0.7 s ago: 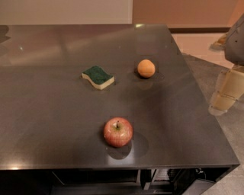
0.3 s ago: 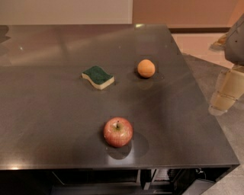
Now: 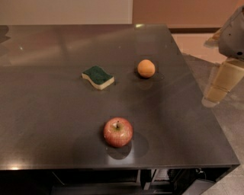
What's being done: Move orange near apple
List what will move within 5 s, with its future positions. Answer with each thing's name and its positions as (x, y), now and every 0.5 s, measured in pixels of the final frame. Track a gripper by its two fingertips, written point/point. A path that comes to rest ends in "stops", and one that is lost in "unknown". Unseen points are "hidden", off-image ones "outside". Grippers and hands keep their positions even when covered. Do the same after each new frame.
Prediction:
orange: (146, 69) (146, 69) (146, 69) (146, 69) (146, 69) (146, 69) (146, 69) (149, 68) (152, 74) (154, 85) (151, 101)
robot gripper: (208, 105)/(204, 45) (186, 94)/(188, 42) (166, 88)/(171, 44) (155, 86)/(161, 50) (149, 84)/(155, 54) (146, 81)/(151, 59) (145, 77)/(147, 66) (148, 77)/(150, 65) (154, 84)/(153, 68) (158, 97)/(154, 77) (157, 113)/(150, 93)

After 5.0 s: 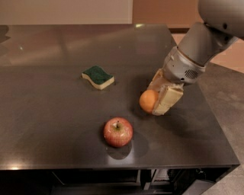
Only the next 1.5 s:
orange: (151, 101) (149, 112) (148, 120) (147, 119)
robot gripper: (157, 113)/(150, 93) (156, 125)/(147, 102) (155, 132)/(145, 108) (153, 132)/(144, 108)

